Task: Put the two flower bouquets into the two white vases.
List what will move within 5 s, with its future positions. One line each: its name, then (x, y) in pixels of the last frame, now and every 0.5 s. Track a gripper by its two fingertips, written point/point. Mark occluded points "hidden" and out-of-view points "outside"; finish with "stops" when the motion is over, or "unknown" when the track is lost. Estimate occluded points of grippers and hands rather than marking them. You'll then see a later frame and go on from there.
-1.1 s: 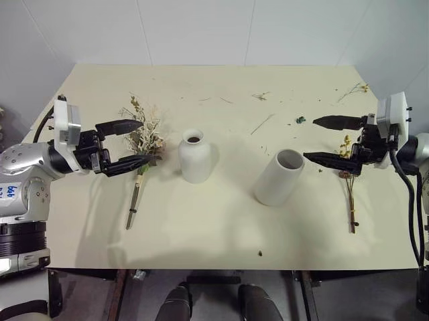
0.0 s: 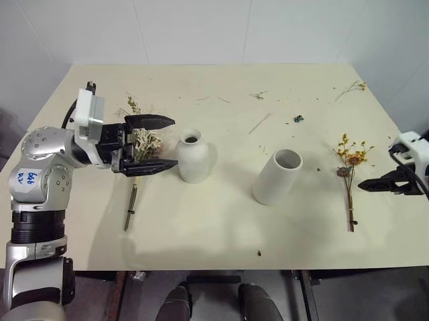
yellow and orange flower bouquet: (349, 176) (350, 176) (351, 175) (349, 111) (354, 56) (311, 85) (270, 121) (276, 130) (276, 130) (280, 130) (280, 130)
white and pink leafy bouquet: (138, 152) (138, 152) (138, 152) (138, 152) (138, 152) (138, 152) (138, 152) (138, 152) (138, 152) (140, 152) (147, 117)
left gripper: (176, 122)/(178, 162) (175, 128)/(179, 170) (173, 124)/(178, 167) (178, 113)/(182, 156) (174, 111)/(178, 151) (168, 106)/(174, 146) (152, 104)/(162, 141) (120, 126)/(136, 152) (128, 169)/(149, 181) (137, 184)/(148, 188) (137, 157)/(143, 159)
right gripper: (362, 184)/(358, 186) (337, 177)/(334, 180) (345, 179)/(342, 181) (343, 124)/(340, 126) (341, 66)/(337, 70) (316, 86)/(308, 95) (306, 111)/(293, 128) (333, 110)/(321, 137) (335, 117)/(331, 150) (319, 127)/(320, 164) (324, 122)/(322, 159)

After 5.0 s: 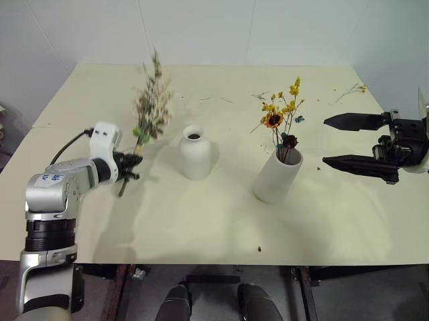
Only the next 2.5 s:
white and pink leafy bouquet: (147, 117) (135, 8) (169, 27) (175, 44) (183, 63) (188, 81)
left gripper: (137, 157)/(143, 159) (156, 51)/(162, 54) (185, 70)/(190, 73) (192, 83)/(196, 86) (168, 104)/(177, 119) (134, 125)/(147, 154)
right gripper: (324, 122)/(322, 159) (325, 119)/(318, 153) (330, 128)/(318, 159) (332, 124)/(316, 154) (333, 127)/(317, 157) (334, 132)/(320, 162)

